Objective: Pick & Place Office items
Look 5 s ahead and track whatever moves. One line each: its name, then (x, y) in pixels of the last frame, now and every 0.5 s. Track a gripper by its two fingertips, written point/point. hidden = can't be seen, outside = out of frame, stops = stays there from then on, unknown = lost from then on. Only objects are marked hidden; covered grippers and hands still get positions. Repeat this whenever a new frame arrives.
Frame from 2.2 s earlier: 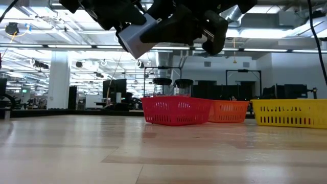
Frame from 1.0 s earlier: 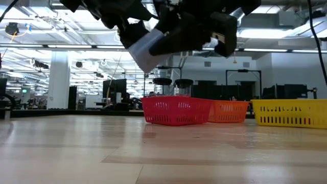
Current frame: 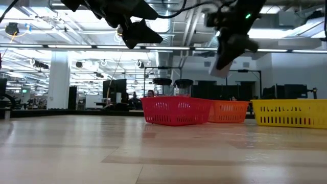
white plug charger: (221, 66) (221, 95) (222, 100) (228, 101) (232, 101) stops
robot's left gripper: (161, 40)/(156, 18) (161, 39)/(156, 17) (161, 38)/(156, 16) (162, 37)/(157, 15) (163, 36)/(158, 14) (160, 31)/(152, 3) outside outside outside outside outside
robot's right gripper: (218, 68)/(217, 65) (217, 98)/(215, 94) (219, 99)/(215, 93) (232, 80)/(229, 78) (237, 36)/(234, 38) outside outside/(232, 3) outside/(227, 5) outside/(228, 5) stops

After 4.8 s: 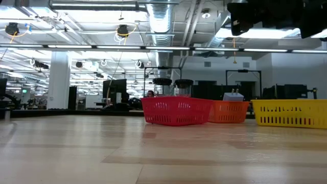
robot's left gripper: outside (50, 12)/outside (40, 13)/outside (59, 14)/outside (70, 12)/outside outside outside outside outside outside outside
robot's right gripper: outside/(227, 6) (243, 1)/(229, 12) (246, 14)/(231, 23) (246, 14)/(231, 23) (246, 15)/(231, 24) (246, 16)/(231, 25) (247, 20)/(232, 28) (248, 24)/(233, 31) stops

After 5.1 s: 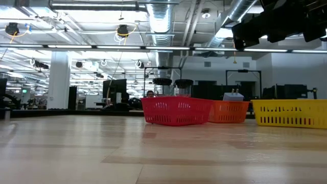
pink hourglass timer: hidden hidden hidden (113, 60) (154, 44) (156, 45) (161, 59) (166, 72) (172, 85) (174, 98) (174, 98)
robot's left gripper: outside outside (16, 50)/outside (110, 56)/(103, 44) (148, 42)/(143, 35) (161, 37)/(157, 32) (170, 32)/(167, 26) (176, 62)/(174, 61) (177, 70)/(174, 69) (177, 70)/(174, 69) (165, 12)/(165, 5)

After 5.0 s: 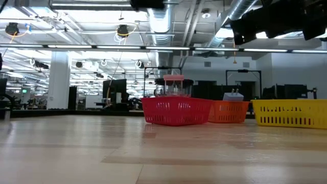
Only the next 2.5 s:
robot's left gripper: (165, 12)/(165, 5) outside (97, 5)/(95, 2) (88, 17)/(87, 15) (89, 30)/(88, 28) (90, 36)/(89, 35)
robot's right gripper: (245, 19)/(231, 27) (236, 14)/(229, 20) (233, 32)/(229, 37) (238, 45)/(234, 49) (247, 54)/(243, 57) (250, 63)/(245, 67)

